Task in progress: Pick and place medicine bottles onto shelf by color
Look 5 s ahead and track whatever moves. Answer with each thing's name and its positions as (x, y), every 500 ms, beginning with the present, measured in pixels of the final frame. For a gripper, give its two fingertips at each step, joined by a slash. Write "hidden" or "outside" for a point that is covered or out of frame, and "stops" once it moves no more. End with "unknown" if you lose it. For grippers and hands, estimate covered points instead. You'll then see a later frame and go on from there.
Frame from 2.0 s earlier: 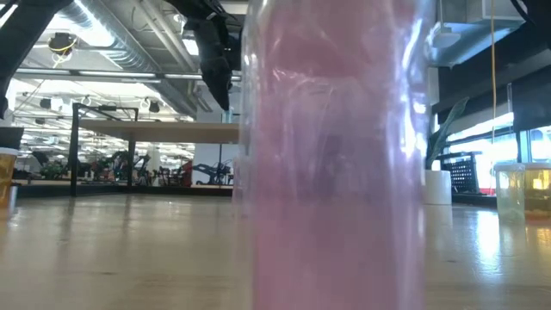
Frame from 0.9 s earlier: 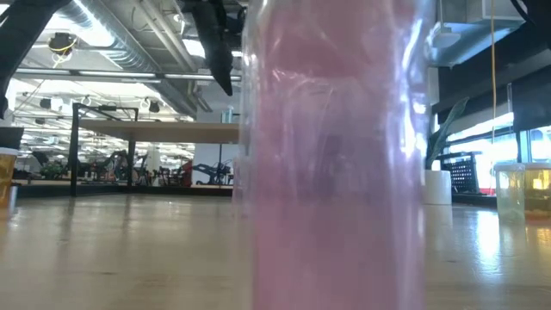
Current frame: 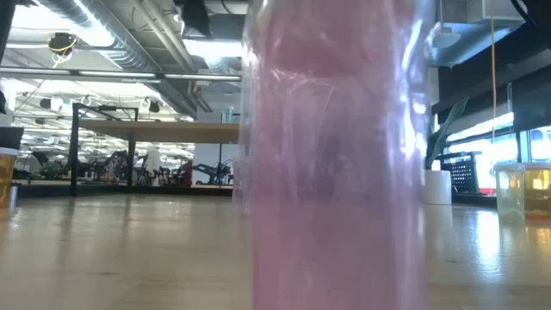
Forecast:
robot's left gripper: (209, 35)/(208, 22) (163, 15)/outside (125, 32)/(111, 9) (103, 41)/(90, 15) (58, 54)/(42, 25) (48, 48)/(23, 16) (20, 71)/outside (7, 109)/outside (10, 112)/outside (42, 114)/(30, 94) (43, 131)/(52, 117)

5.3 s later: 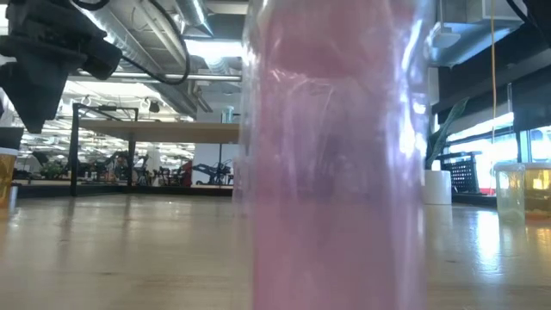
amber pill bottle: (1, 178) (1, 178) (1, 178) (1, 178) (3, 178) (5, 178) (6, 178) (6, 178) (24, 150) (54, 102) (84, 55)
robot's left gripper: (34, 132)/(47, 120) (12, 141)/(37, 141) outside/(9, 156) outside/(8, 157) outside/(21, 157) outside/(13, 160) outside/(15, 163) outside/(11, 162) outside/(7, 161) (40, 120)/(45, 110) (88, 46)/(92, 32)

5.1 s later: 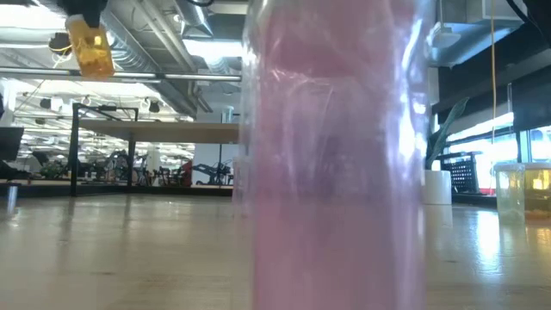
amber pill bottle: (90, 46) (126, 61) (162, 77) (181, 88) (187, 98) (186, 101) (186, 106) (187, 111) stops
robot's left gripper: (91, 41)/(94, 28) (145, 33)/(147, 22) (179, 61)/(178, 56) (182, 89)/(180, 88) (190, 91)/(189, 90) (187, 93)/(186, 93) (187, 102)/(185, 101) (190, 105)/(187, 105) (190, 105)/(187, 105) (192, 102)/(189, 102) (173, 80)/(171, 78)

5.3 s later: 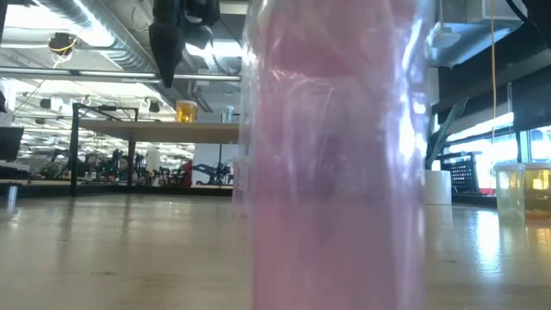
robot's left gripper: (168, 88)/(167, 84) (181, 99)/(180, 97) (185, 99)/(184, 97) (182, 58)/(181, 49) outside outside (73, 7)/outside (133, 18)/outside (209, 58)/(185, 34) (248, 127)/(229, 115) (258, 166)/(240, 162)

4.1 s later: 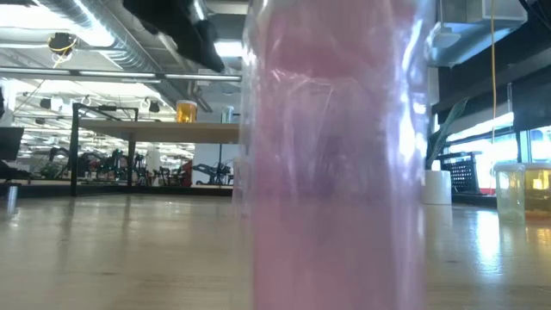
small pink bottle: (244, 185) (244, 185) (244, 185) (244, 185) (238, 182) (229, 177) (214, 162) (175, 107) (144, 57) (138, 50) (135, 66)
robot's left gripper: (222, 72)/(202, 51) (251, 139)/(232, 129) (257, 171)/(240, 168) (258, 171)/(244, 171) (255, 171)/(245, 171) (253, 171)/(247, 171) (218, 147)/(210, 145) (173, 82)/(170, 77) (147, 47)/(149, 44) (138, 42)/(144, 41) (133, 57)/(140, 57)

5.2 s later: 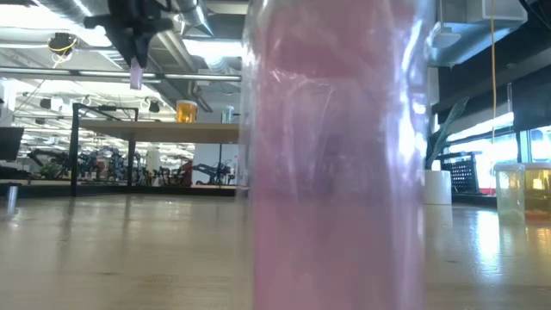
small pink bottle: (136, 74) (142, 96) (141, 108) (140, 111) stops
robot's left gripper: (136, 67)/(143, 68) (134, 94)/(142, 96) (135, 104)/(143, 106) (139, 105)/(146, 106) (141, 105)/(148, 106) (141, 105)/(149, 106) (142, 106)/(150, 107) (137, 109)/(145, 110) (139, 110)/(148, 111) (135, 109)/(150, 111) (136, 94)/(153, 94)

